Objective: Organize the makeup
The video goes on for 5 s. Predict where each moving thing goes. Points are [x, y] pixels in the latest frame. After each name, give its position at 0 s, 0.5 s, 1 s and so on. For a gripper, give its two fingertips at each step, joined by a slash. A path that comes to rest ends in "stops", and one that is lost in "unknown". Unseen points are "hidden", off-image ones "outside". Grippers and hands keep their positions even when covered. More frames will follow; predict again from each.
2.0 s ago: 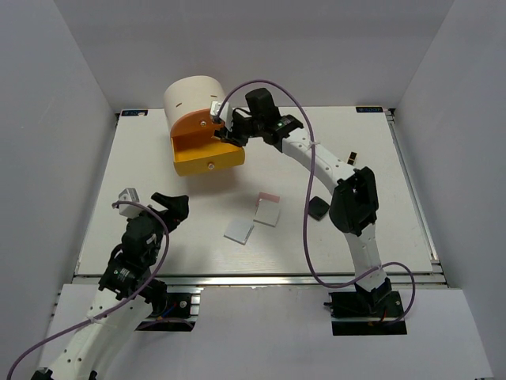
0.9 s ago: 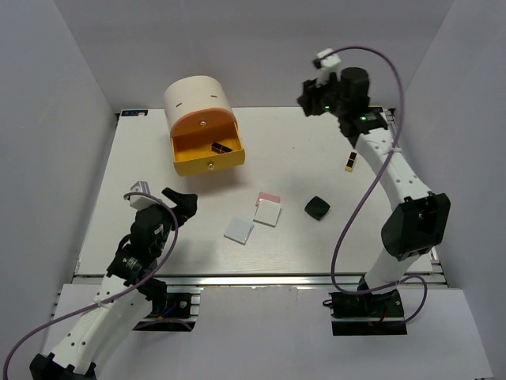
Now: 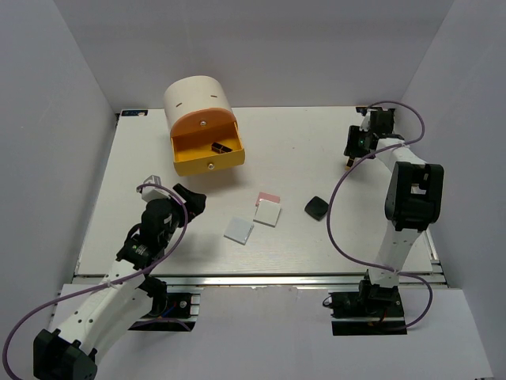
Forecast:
round cream organizer with colored drawers: [202, 127] [202, 127] [202, 127] [202, 127] [202, 127] [202, 127] [202, 127] [202, 127] [202, 120] [202, 113] [202, 112]
black and gold lipstick: [221, 148] [221, 148] [221, 148] [221, 148] [221, 148] [221, 148] [223, 147] [223, 147] [222, 142] [221, 135] [221, 134]
black and gold lipstick: [351, 161] [351, 161] [345, 158] [287, 131] [219, 128] [218, 140] [224, 143] [225, 143] [223, 139] [222, 132] [223, 130]
robot's left gripper: [185, 207]/[204, 196] [186, 207]/[204, 196] [186, 208]/[204, 197] [185, 206]/[203, 194] [181, 204]/[198, 192] [182, 205]/[198, 193] [196, 196]/[197, 196] [202, 187]/[202, 187] [202, 158]/[202, 158] [200, 151]/[200, 151] [199, 152]/[199, 152]
robot's right gripper: [346, 153]/[358, 154] [347, 159]/[359, 160] [347, 163]/[351, 163] [288, 136]/[292, 133] [221, 133]/[223, 126] [217, 145]/[219, 137] [222, 135]/[222, 135] [295, 115]/[295, 115] [311, 127]/[311, 127] [315, 128]/[315, 128] [316, 127]/[316, 127]

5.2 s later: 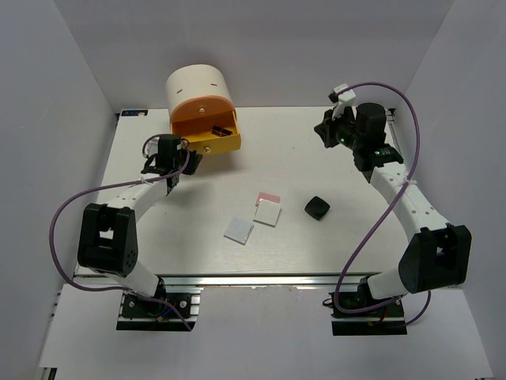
round cream organizer with colored drawers: [202, 112] [202, 108] [204, 102] stops
black and gold lipstick: [221, 133] [221, 129] [224, 119] [223, 116] hidden hidden hidden hidden hidden hidden hidden
black and gold lipstick: [223, 130] [223, 127] [224, 117] [224, 113] hidden hidden hidden hidden hidden hidden hidden
robot's left gripper: [200, 156]/[200, 156] [209, 160]/[211, 150] [212, 141]/[212, 141] [213, 138]/[213, 136] [205, 138]/[207, 126] [202, 127]/[204, 114] [206, 137]/[206, 137] [207, 136]/[208, 131] stops
robot's right gripper: [316, 127]/[316, 127] [316, 125]/[316, 125] [315, 130]/[315, 130] [312, 134]/[312, 134] [312, 134]/[312, 134] [312, 134]/[312, 134] [312, 138]/[312, 138] stops

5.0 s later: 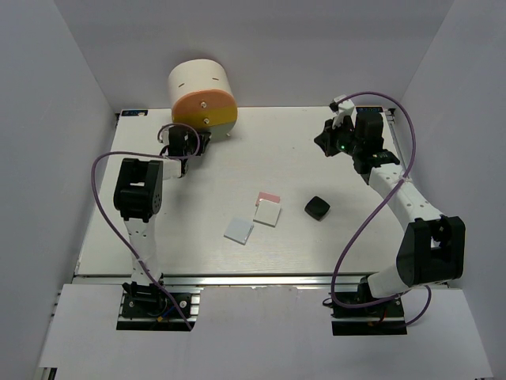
round cream organizer with colored drawers: [202, 100] [203, 107] [204, 114] stops
black compact: [317, 208] [317, 208] [317, 208] [317, 208] [317, 208] [314, 205] [295, 184] [245, 141] [218, 137] [205, 147] [205, 147]
robot's left gripper: [209, 138]/[209, 135] [212, 152]/[213, 148] [212, 167]/[215, 157] [207, 166]/[214, 150] [191, 184]/[204, 168] [182, 200]/[196, 185] [181, 206]/[195, 193] [182, 210]/[196, 197] [184, 214]/[199, 202] [194, 217]/[209, 208] [209, 226]/[229, 219]
robot's right gripper: [316, 139]/[316, 139] [315, 140]/[315, 140] [308, 152]/[314, 148] [302, 187]/[317, 173] [308, 213]/[324, 198] [311, 215]/[324, 202] [298, 196]/[308, 181] [226, 135]/[240, 122] [215, 134]/[230, 125] [213, 136]/[231, 124] [262, 124]/[278, 111]

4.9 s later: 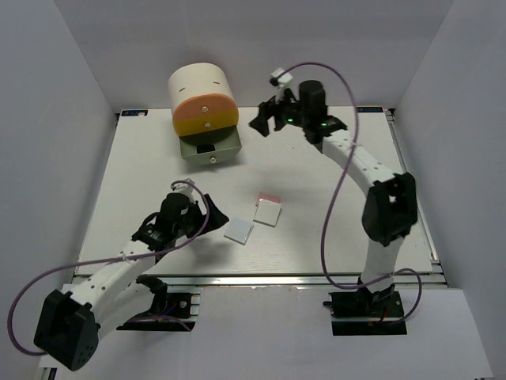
pale blue-gray square palette: [239, 230] [239, 230] [239, 230] [239, 230] [237, 224] [224, 156] [218, 140] [213, 141] hidden [207, 145] [207, 145]
robot's left gripper: [208, 225]/[227, 218] [222, 221]/[245, 219] [229, 221]/[252, 228] [232, 224]/[254, 233] [226, 222]/[246, 227] [205, 143]/[225, 136] [197, 137]/[217, 131] [193, 138]/[212, 131] [190, 139]/[212, 131] [182, 145]/[206, 136] [172, 195]/[192, 182]
robot's right gripper: [249, 124]/[264, 111] [293, 164]/[310, 151] [302, 164]/[320, 152] [303, 166]/[322, 155] [306, 167]/[325, 156] [306, 173]/[324, 162] [305, 182]/[321, 168] [289, 200]/[302, 182] [270, 201]/[286, 189] [257, 207]/[278, 202] [260, 212]/[283, 211]

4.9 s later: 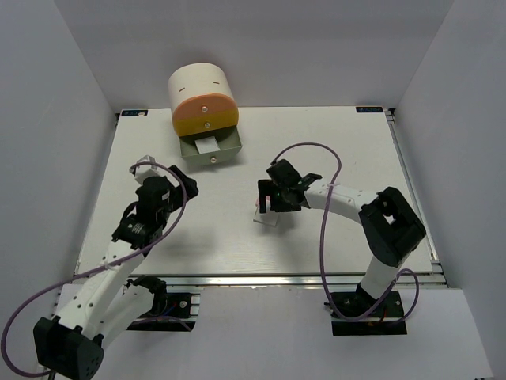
white square palette: [267, 213] [264, 213] [260, 217] [257, 220] [253, 222] [252, 222] [246, 224] [226, 160] [216, 138] stops
robot's left gripper: [172, 194]/[193, 181] [170, 200]/[190, 186] [171, 204]/[190, 189] [169, 207]/[188, 192] [167, 210]/[185, 194] [166, 214]/[184, 198] [166, 214]/[185, 198] [167, 209]/[185, 193] stops
robot's right gripper: [261, 211]/[283, 210] [252, 207]/[275, 208] [249, 213]/[272, 212] [245, 216]/[268, 214] [242, 221]/[264, 217] [241, 221]/[263, 215] [233, 225]/[251, 216] [215, 163]/[232, 151] [205, 132]/[223, 123] [205, 132]/[225, 123] [213, 142]/[228, 130]

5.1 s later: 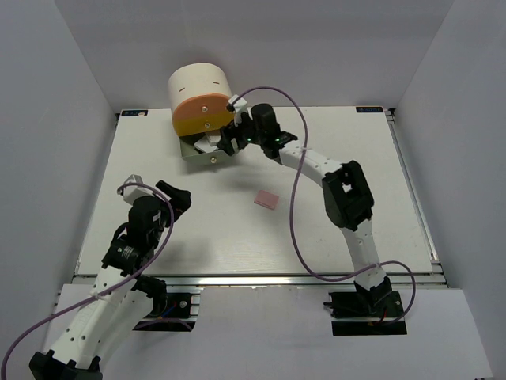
pink rectangular palette: [266, 199] [266, 199] [266, 199] [266, 199] [257, 187] [207, 139] hidden hidden hidden [203, 148] [203, 148]
robot's left gripper: [169, 207]/[188, 192] [178, 205]/[195, 192] [179, 206]/[196, 193] [180, 207]/[196, 193] [180, 207]/[196, 193] [180, 209]/[196, 194] [179, 212]/[196, 197] [179, 213]/[196, 199] [179, 213]/[195, 199] [192, 199]/[195, 197] [214, 186]/[214, 186]
robot's right gripper: [218, 144]/[232, 131] [261, 185]/[273, 168] [261, 203]/[273, 186] [264, 205]/[271, 194] [257, 192]/[262, 181] [209, 146]/[214, 131] [200, 151]/[203, 137] [201, 144]/[204, 128] [204, 150]/[209, 128] [252, 126]/[255, 121] [285, 148]/[285, 148]

